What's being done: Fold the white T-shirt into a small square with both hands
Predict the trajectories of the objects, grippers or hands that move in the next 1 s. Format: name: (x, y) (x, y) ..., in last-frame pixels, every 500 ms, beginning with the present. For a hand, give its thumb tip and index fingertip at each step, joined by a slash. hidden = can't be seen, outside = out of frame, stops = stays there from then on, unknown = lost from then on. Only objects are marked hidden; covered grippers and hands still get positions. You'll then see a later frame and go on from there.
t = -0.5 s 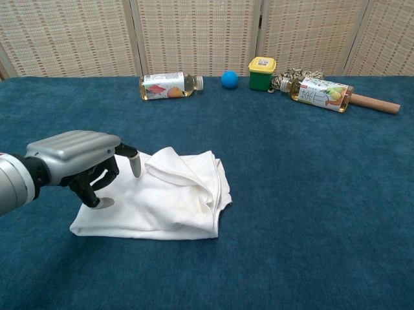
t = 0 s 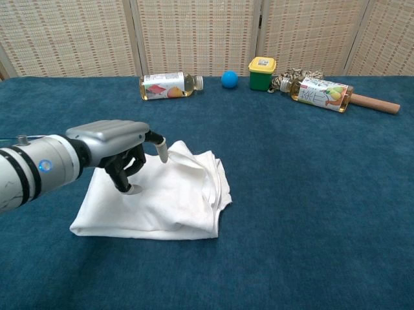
left robot hand: (140, 189)/(164, 161) (169, 170)/(194, 123) (92, 158)/(118, 108)

